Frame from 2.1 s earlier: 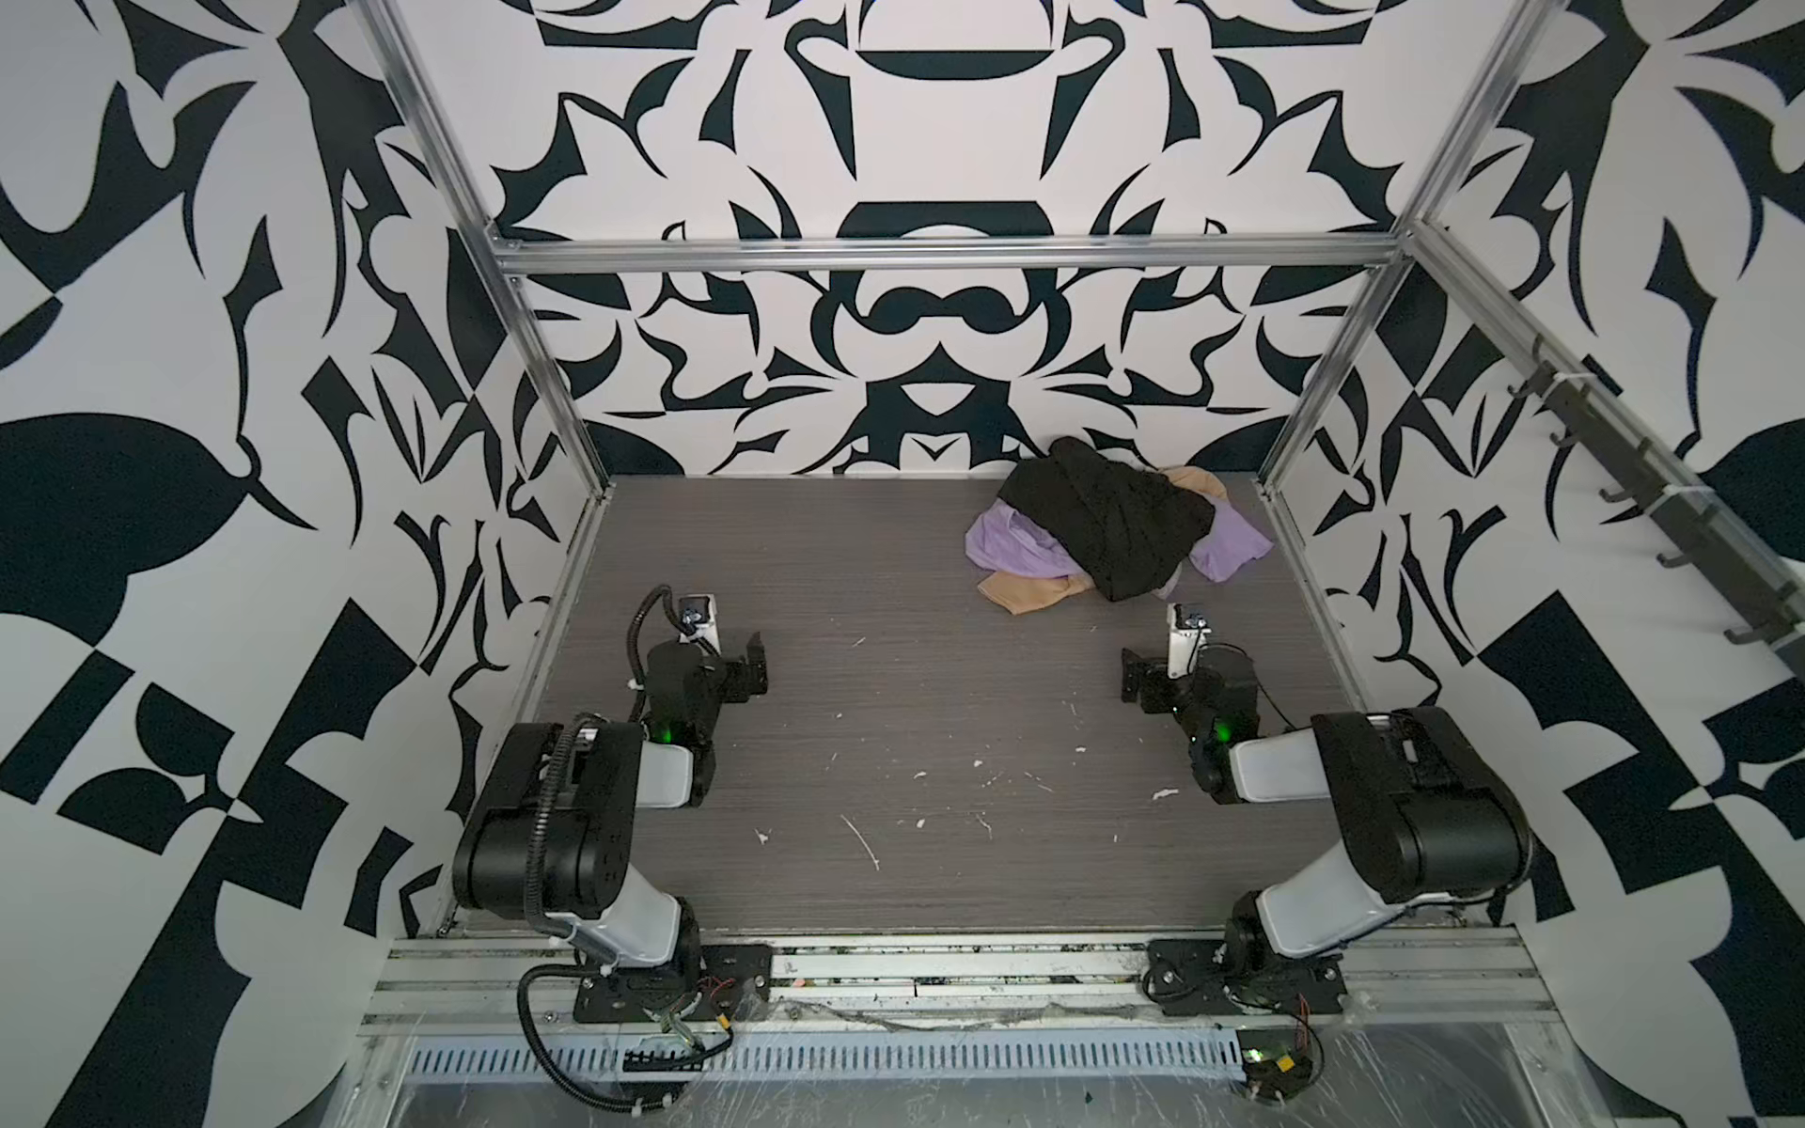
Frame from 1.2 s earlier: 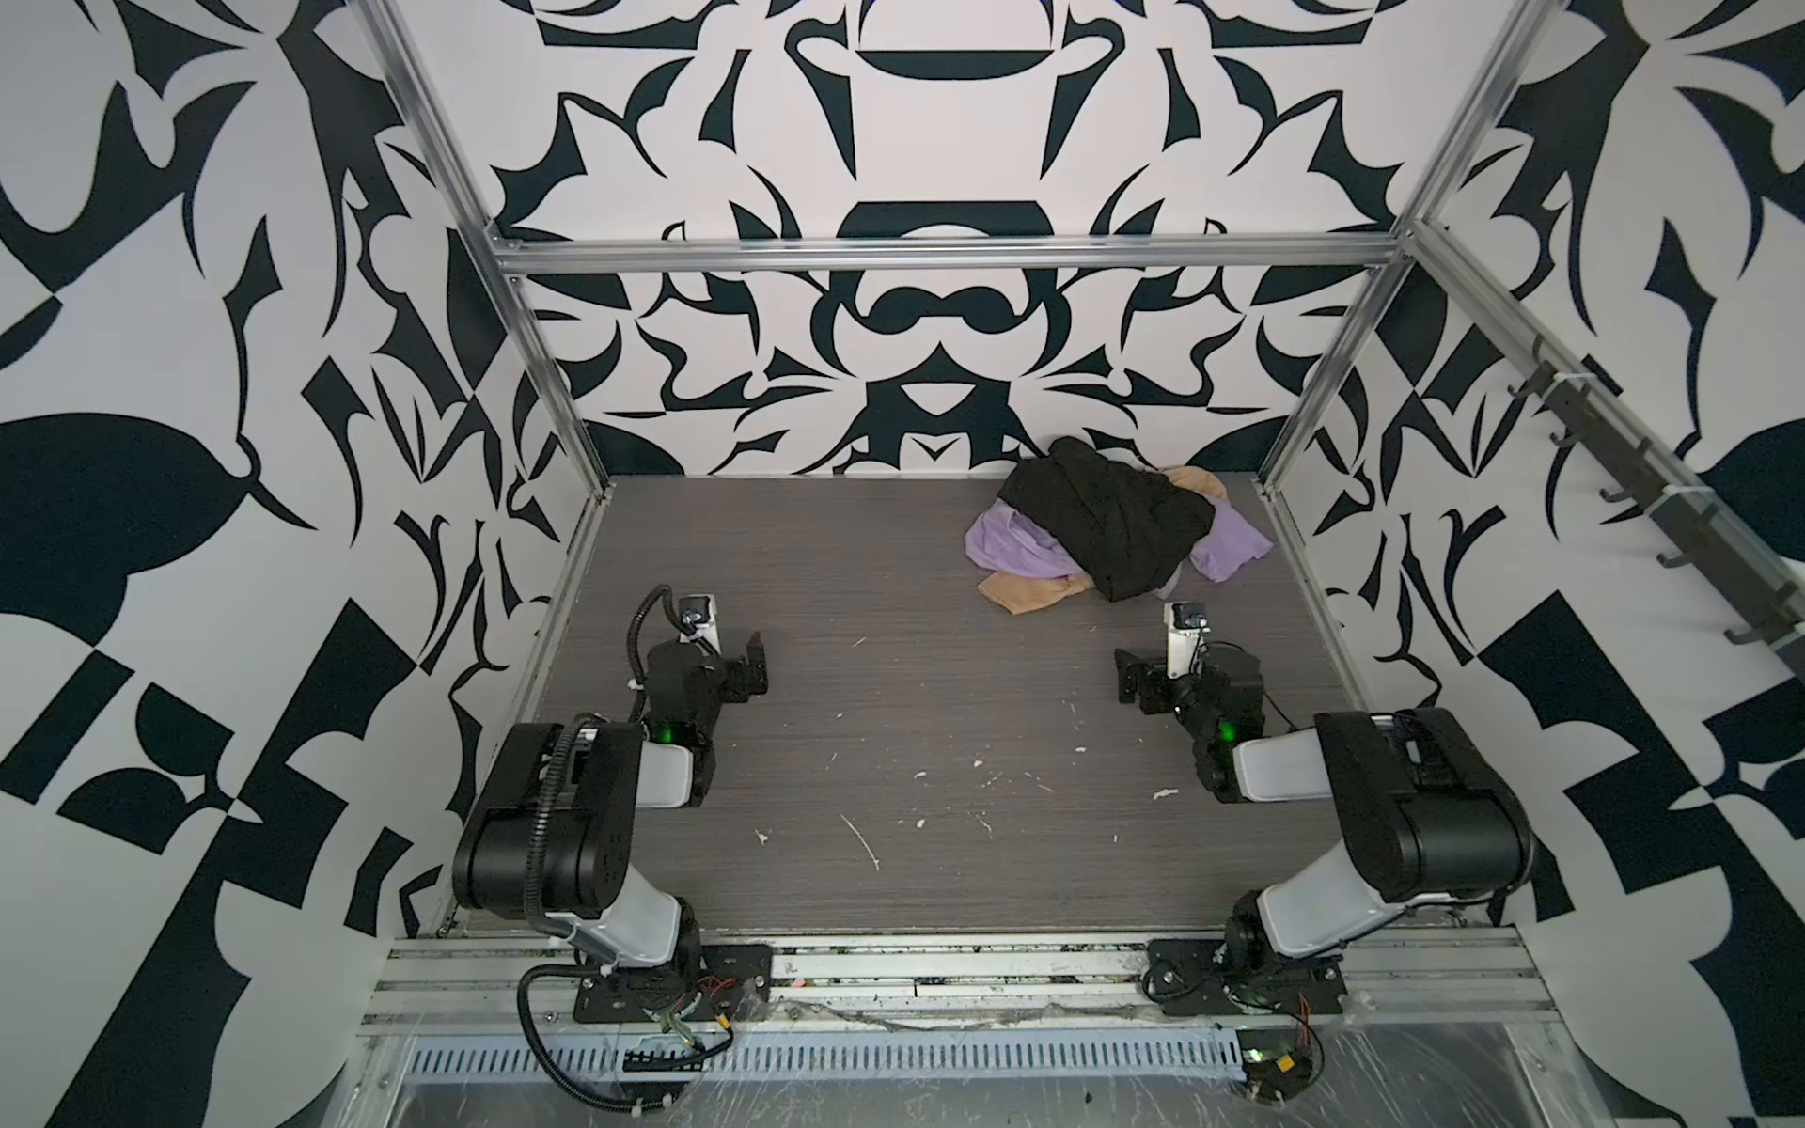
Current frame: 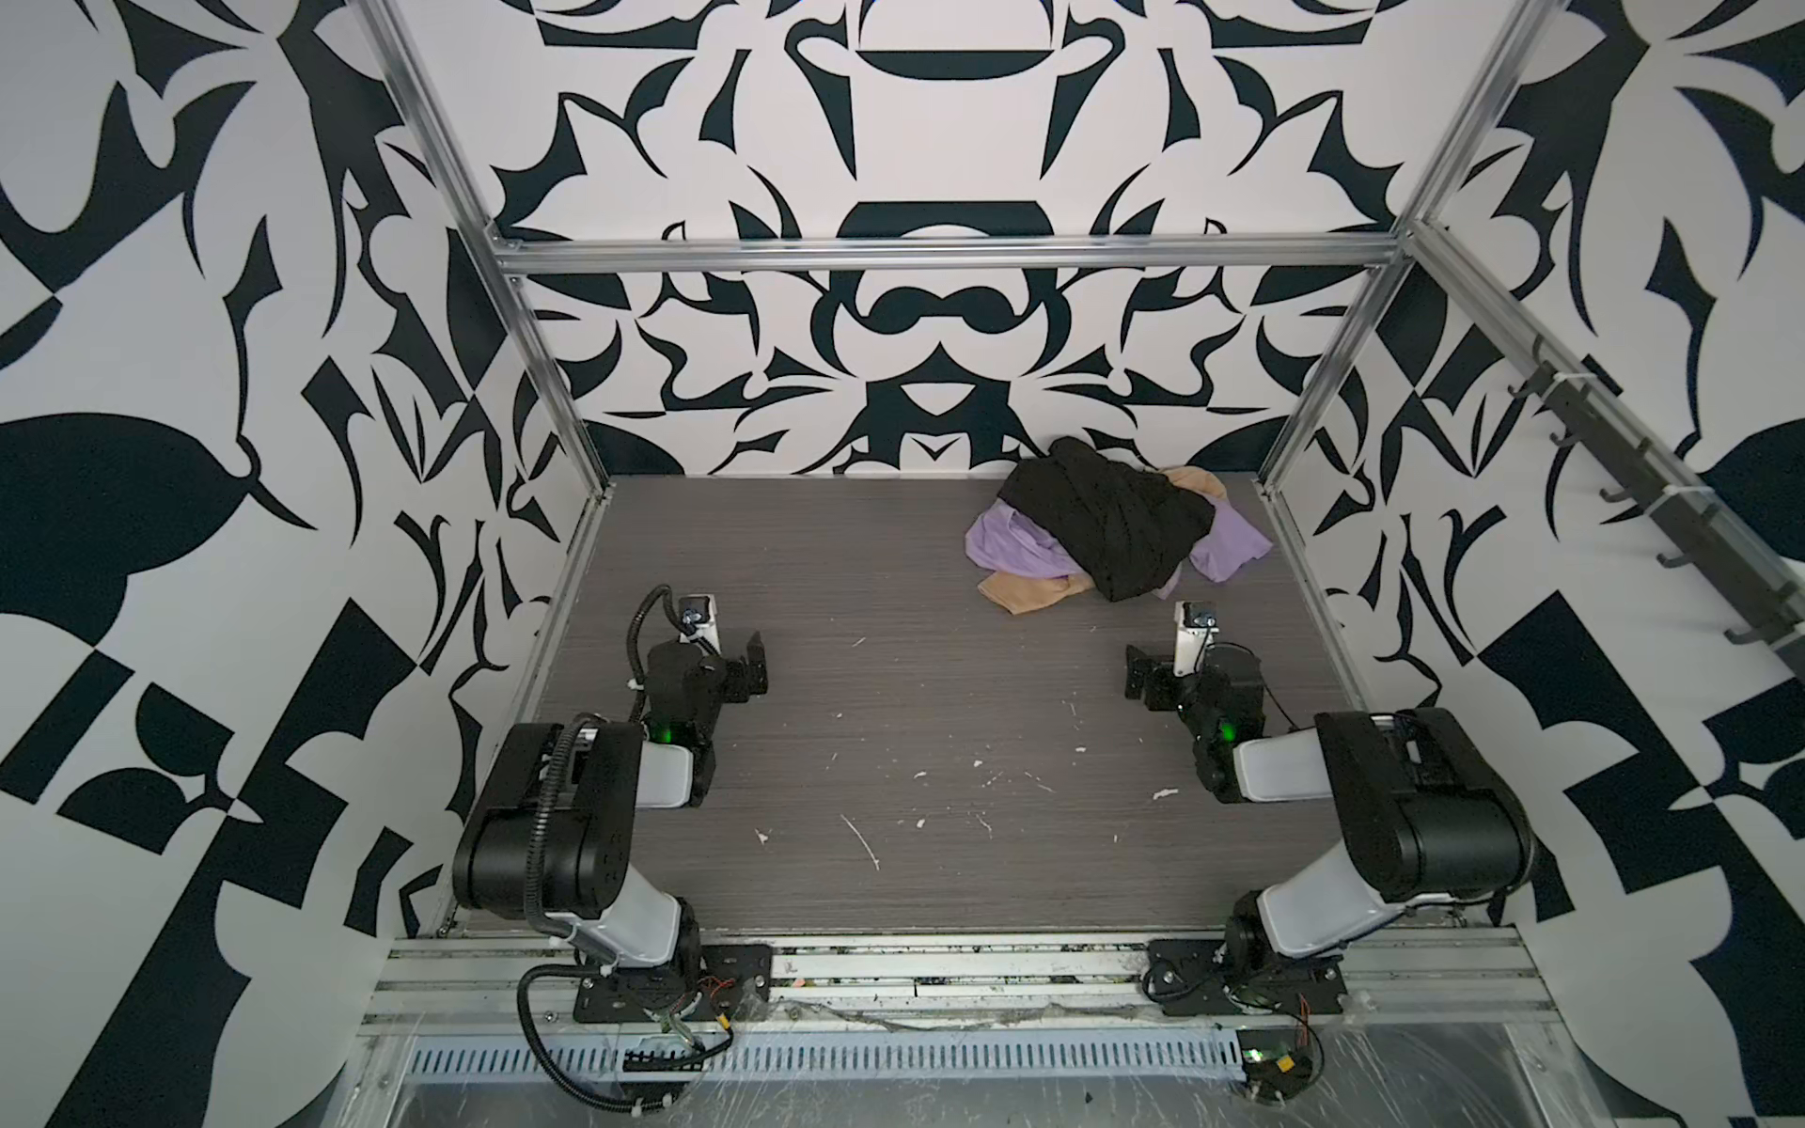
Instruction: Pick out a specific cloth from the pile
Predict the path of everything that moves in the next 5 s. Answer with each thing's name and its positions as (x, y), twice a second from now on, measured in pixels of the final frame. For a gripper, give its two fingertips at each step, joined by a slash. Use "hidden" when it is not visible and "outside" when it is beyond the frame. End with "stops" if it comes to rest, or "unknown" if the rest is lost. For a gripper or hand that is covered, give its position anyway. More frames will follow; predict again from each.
robot's left gripper: (686, 638)/(755, 635) (686, 638)/(755, 635) (676, 618)/(747, 614) (661, 567)/(733, 547) (742, 583)/(806, 560) (845, 580)/(903, 563) (912, 559)/(957, 542) (966, 535)/(1001, 521) (1003, 542)/(1027, 531) (1013, 532)/(1019, 529) (1015, 533)/(1016, 532)
robot's right gripper: (1130, 649)/(1198, 649) (1130, 649)/(1198, 649) (1135, 623)/(1204, 623) (1147, 578)/(1218, 590) (1110, 596)/(1177, 608) (1108, 584)/(1174, 598) (1103, 577)/(1165, 594) stops

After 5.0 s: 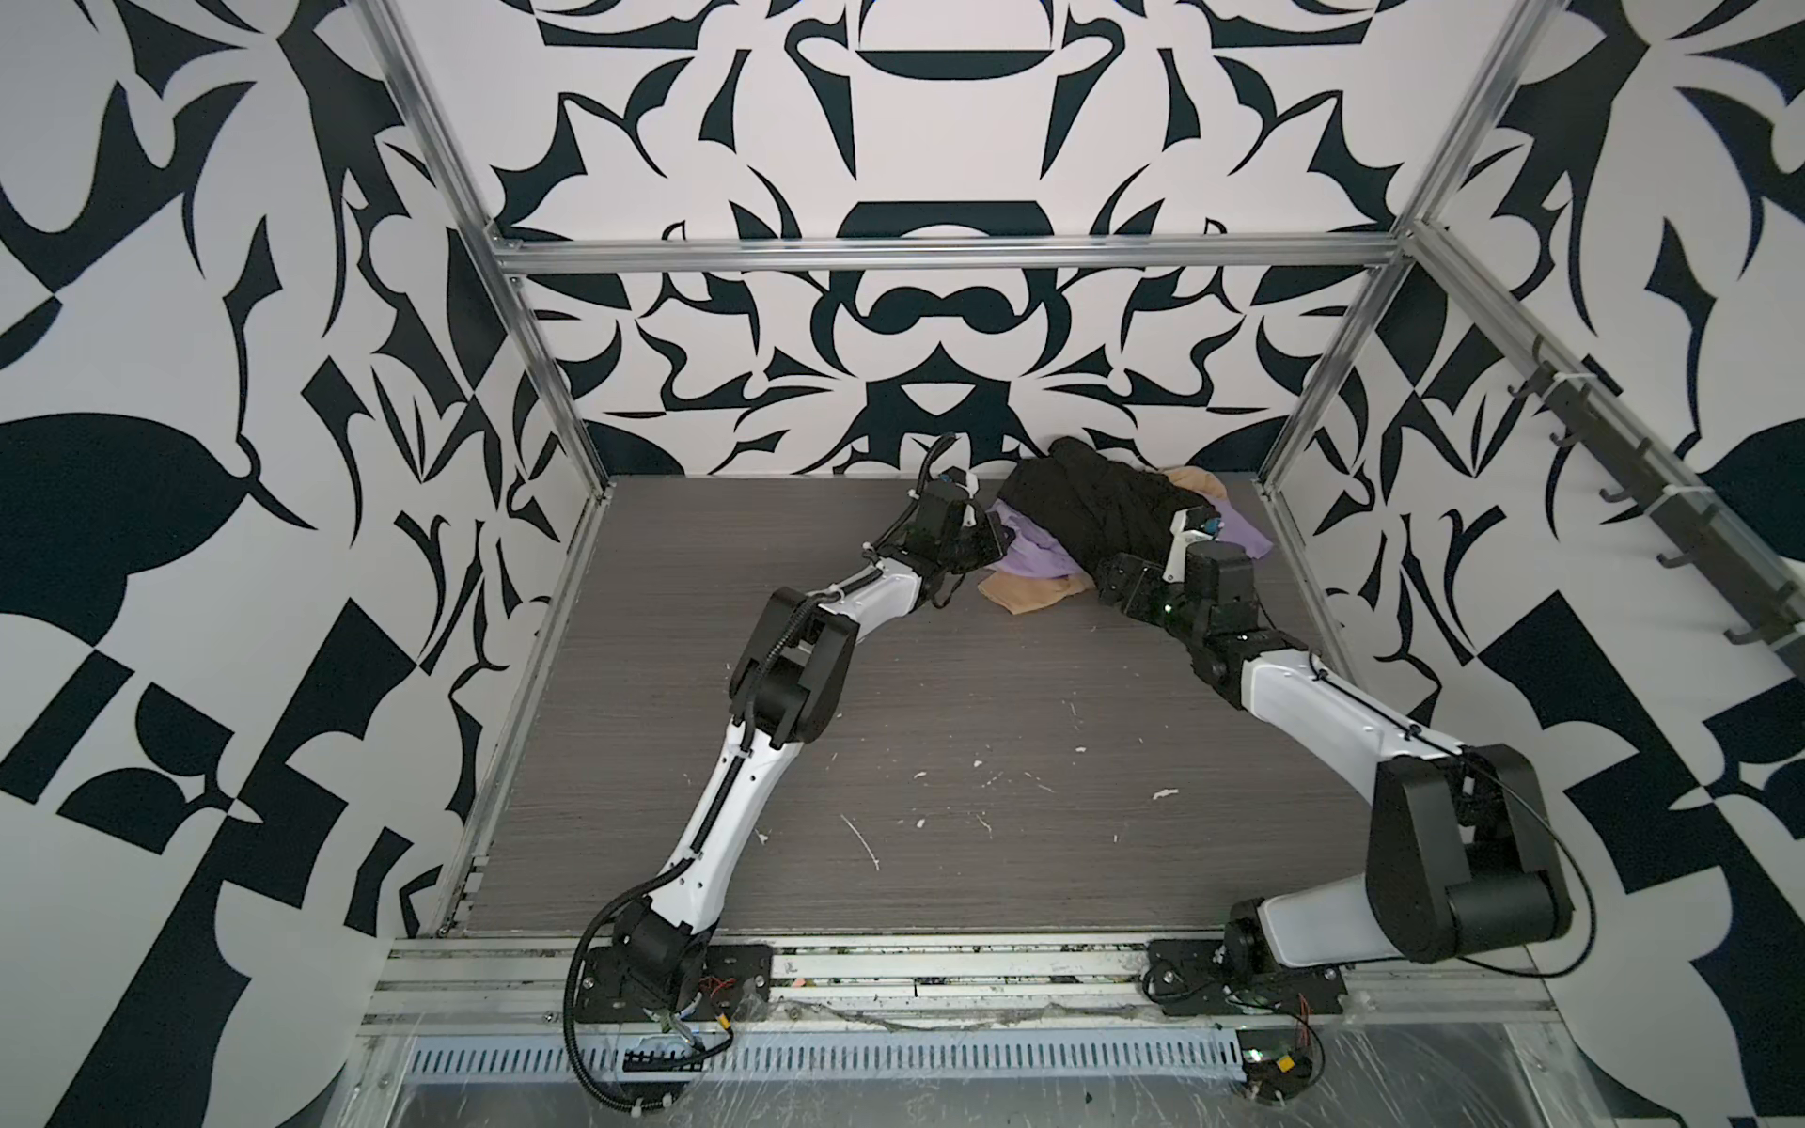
purple cloth: (1106, 541) (1105, 534) (1100, 525) (1087, 519) (1067, 519) (1070, 519) (1077, 518) (1084, 515) (1072, 509) (1060, 500) (1050, 477)
black cloth: (1108, 516) (1117, 512) (1127, 511) (1129, 517) (1114, 530) (1113, 530) (1108, 531) (1111, 540) (1118, 551) stops
tan cloth: (1091, 547) (1091, 548) (1087, 551) (1075, 564) (1049, 598) stops
robot's left gripper: (1015, 533)/(1016, 532) (1045, 496)/(1046, 496) (1072, 471)/(1073, 471) (1085, 432)/(1086, 432) (1094, 408)/(1095, 408) (1108, 406)/(1109, 406) (1118, 390)/(1119, 391) (1117, 366)/(1118, 367) (1104, 334)/(1105, 334) (1086, 312)/(1087, 312) (1086, 272)/(1087, 271)
robot's right gripper: (1101, 565)/(1161, 585) (1104, 569)/(1165, 589) (1111, 564)/(1173, 585) (1118, 556)/(1182, 578) (1123, 554)/(1188, 575) (1122, 555)/(1188, 576) (1128, 544)/(1195, 563) (1140, 522)/(1212, 534) (1150, 515)/(1224, 527) (1145, 516)/(1218, 525) (1141, 503)/(1212, 511)

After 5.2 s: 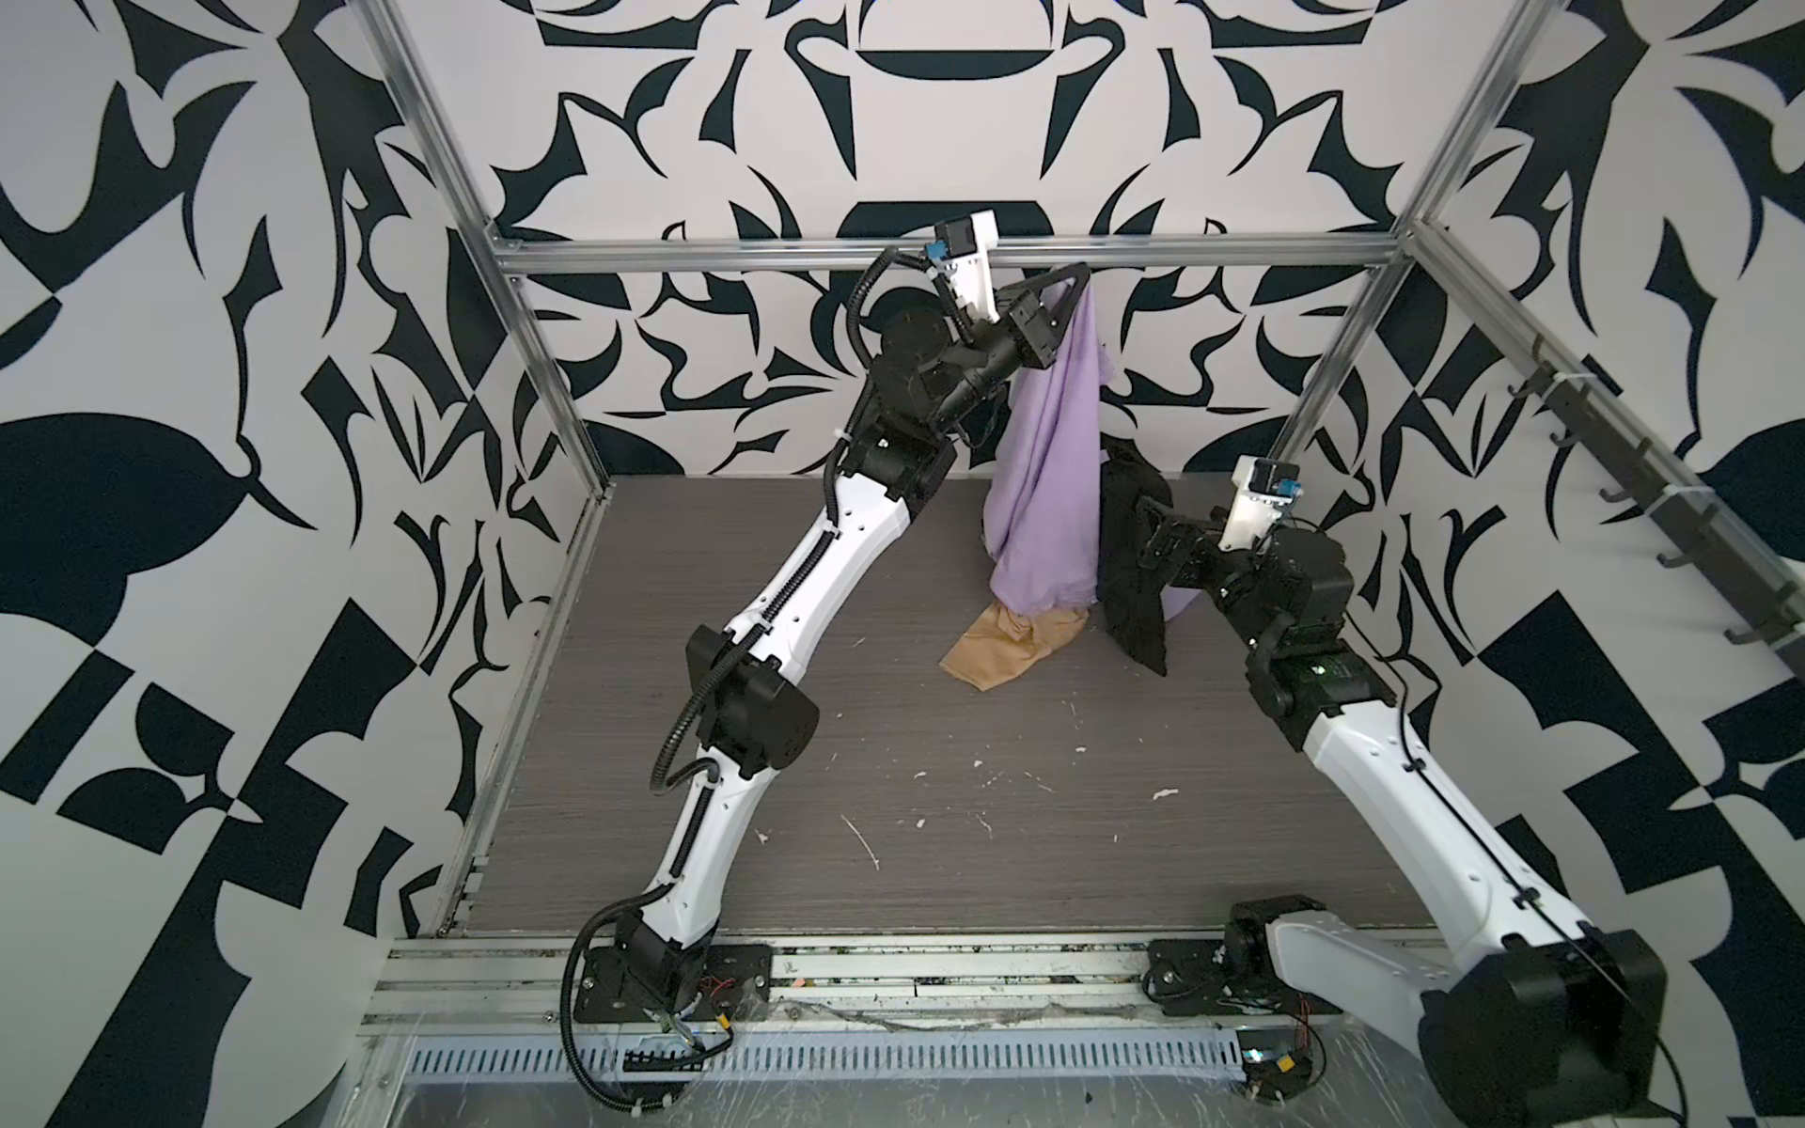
purple cloth: (1046, 468) (1035, 450) (1029, 437) (1019, 443) (1008, 456) (1001, 461) (992, 462) (989, 471) (987, 463) (1001, 454) (987, 446)
black cloth: (1125, 561) (1140, 591) (1151, 611) (1146, 621) (1138, 626) (1136, 626) (1133, 626) (1126, 631) (1107, 649) (1080, 668) (1058, 663)
robot's left gripper: (1086, 266)/(1087, 266) (1080, 231)/(1081, 231) (1082, 218)/(1083, 218) (1071, 183)/(1073, 183) (1070, 178)/(1071, 178) (1076, 193)/(1077, 193) (1079, 204)/(1081, 204) (1068, 202)/(1069, 202) (1031, 219)/(1033, 220) (1003, 210)/(1005, 211) (985, 208)/(987, 208)
robot's right gripper: (1141, 502)/(1211, 510) (1139, 503)/(1208, 510) (1123, 502)/(1191, 501) (1102, 509)/(1164, 491) (1055, 526)/(1106, 479) (1023, 506)/(1073, 455) (1004, 491)/(1023, 468) (1010, 478)/(1013, 475) (1018, 461)/(1022, 458) (1034, 417)/(1038, 414) (1001, 417)/(1004, 413)

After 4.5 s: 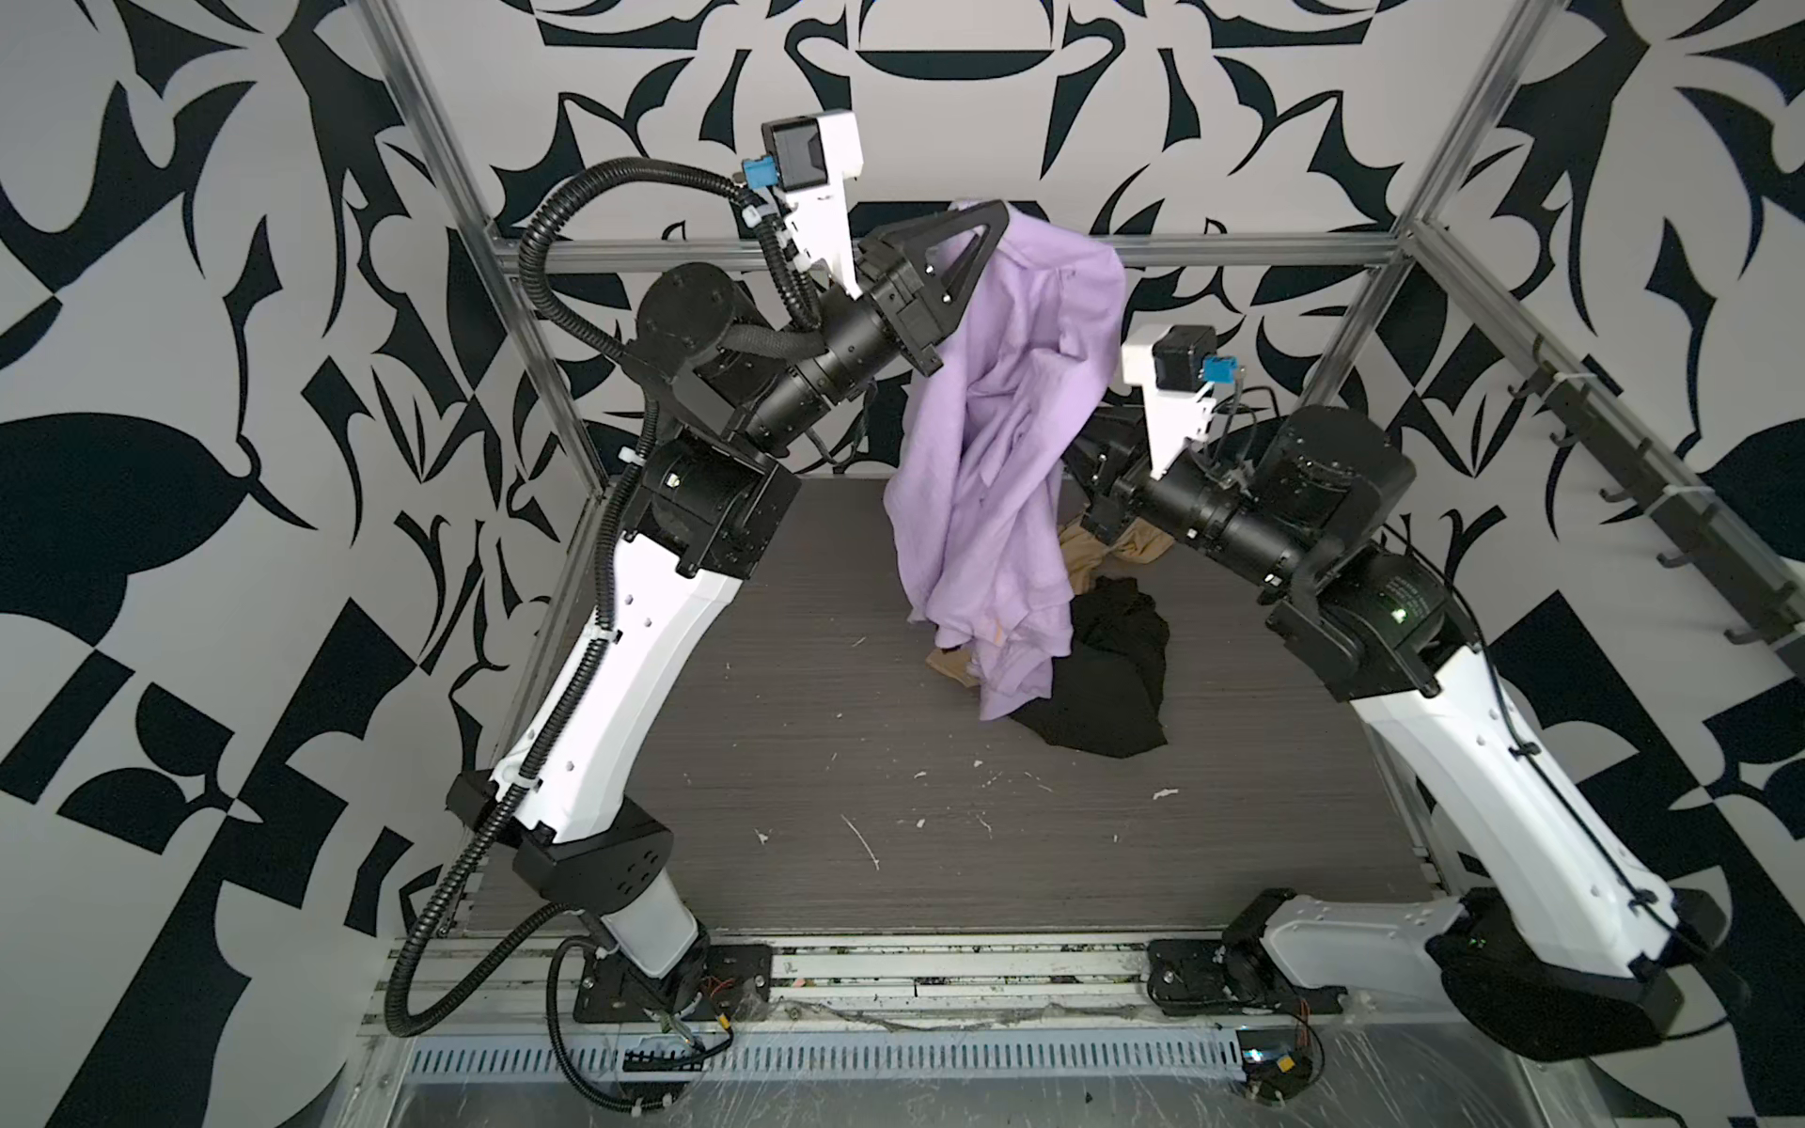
purple cloth: (1001, 454) (987, 446) (894, 524) (805, 599) (825, 668) (854, 696) (860, 713) (851, 732) (841, 756) (830, 774) (835, 787)
robot's left gripper: (1003, 210)/(1004, 211) (985, 208)/(987, 209) (904, 279)/(906, 280) (821, 331)/(824, 332) (815, 429)/(817, 430) (822, 479)/(823, 480) (809, 535)/(810, 536) (781, 570)/(783, 570) (777, 623)/(779, 623) (765, 637)/(766, 637) (769, 649)/(771, 649)
robot's right gripper: (1034, 417)/(1038, 414) (1001, 417)/(1004, 413) (900, 515)/(903, 510) (808, 616)/(811, 610) (817, 681)/(820, 676) (861, 684)/(863, 679) (881, 716)/(883, 711) (883, 735)/(885, 731) (869, 761)/(871, 756) (845, 795)/(847, 791) (827, 802)/(831, 796)

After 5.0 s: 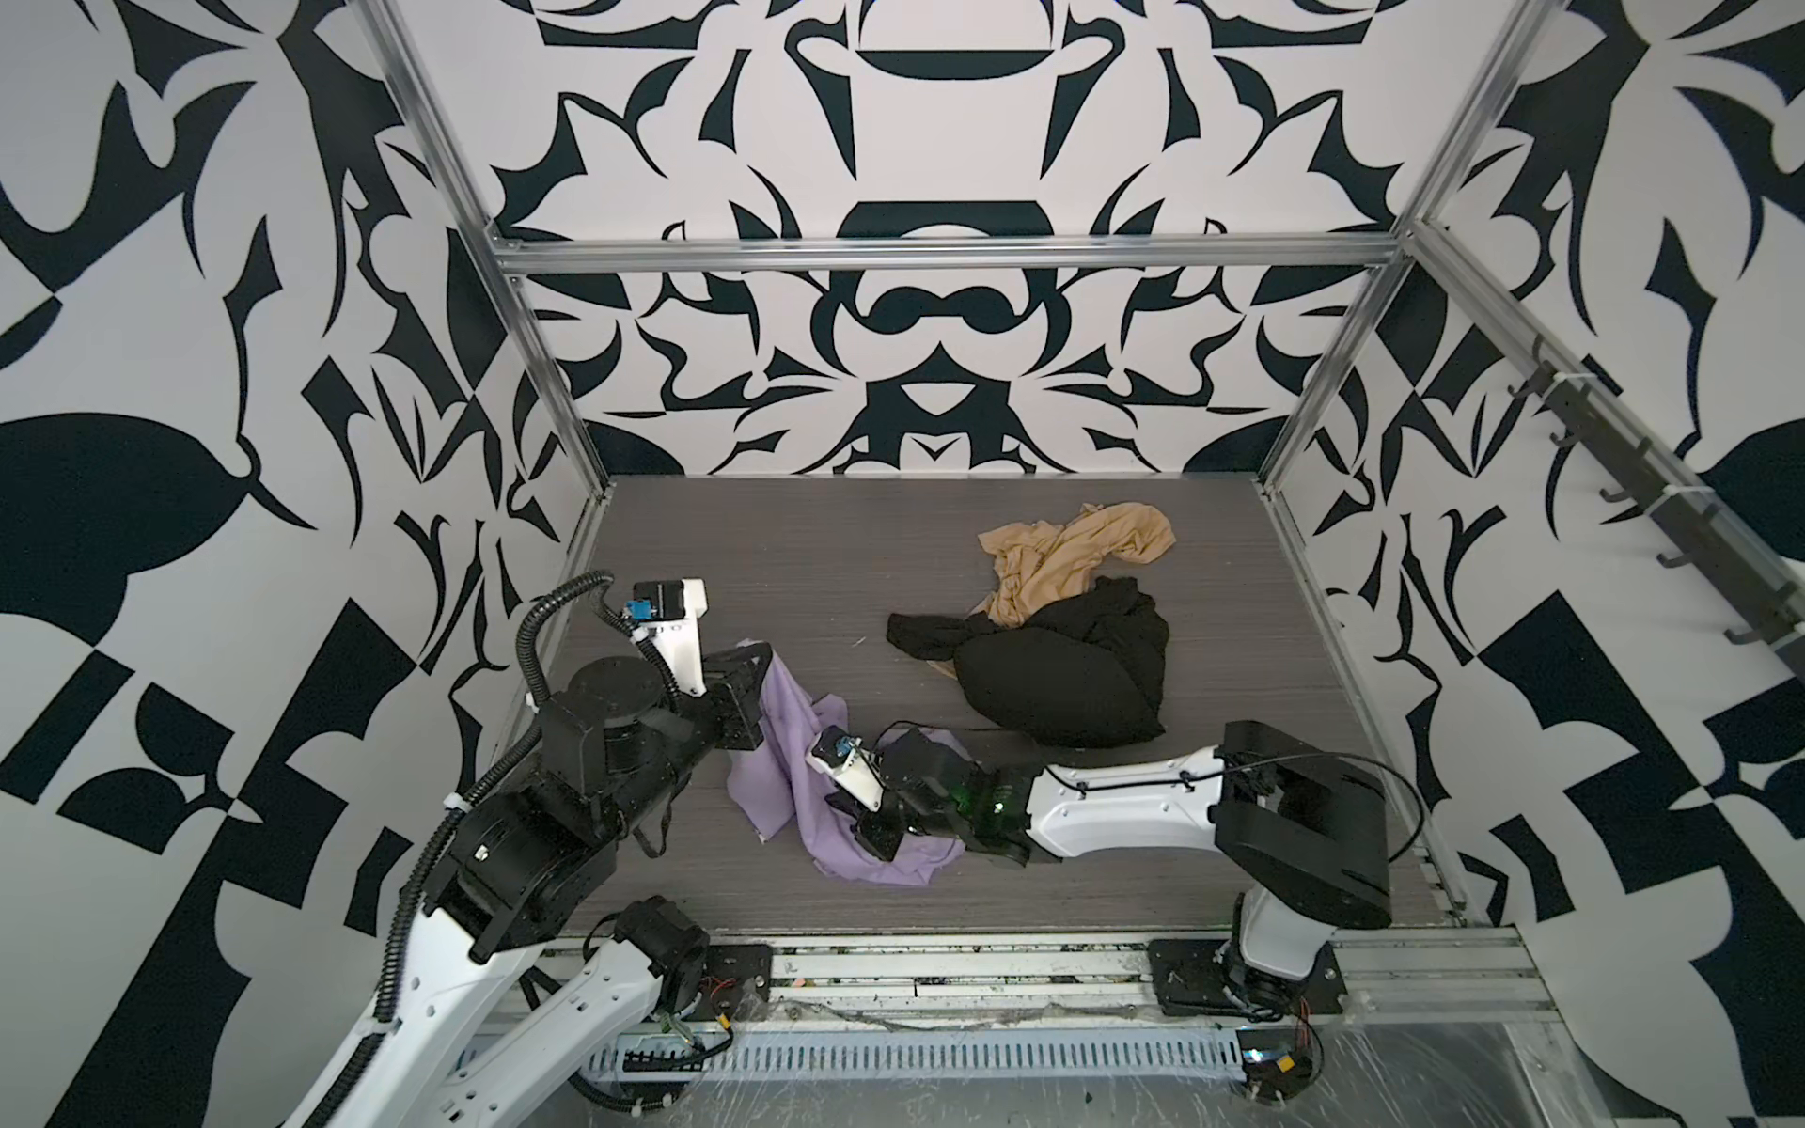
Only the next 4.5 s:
robot's left gripper: (769, 648)/(771, 648) (772, 652)/(774, 652) (816, 671)/(818, 672) (921, 776)/(922, 777) (916, 806)/(951, 816) (861, 725)/(935, 746) (721, 664)/(798, 669) (653, 650)/(731, 642) (685, 656)/(757, 659) (679, 647)/(749, 643)
robot's right gripper: (828, 801)/(830, 796) (850, 805)/(875, 763) (913, 786)/(946, 746) (961, 747)/(1003, 713) (998, 738)/(1045, 712) (1052, 708)/(1129, 685) (1122, 648)/(1202, 638) (1184, 659)/(1262, 676) (1163, 645)/(1237, 657) (1154, 647)/(1228, 656)

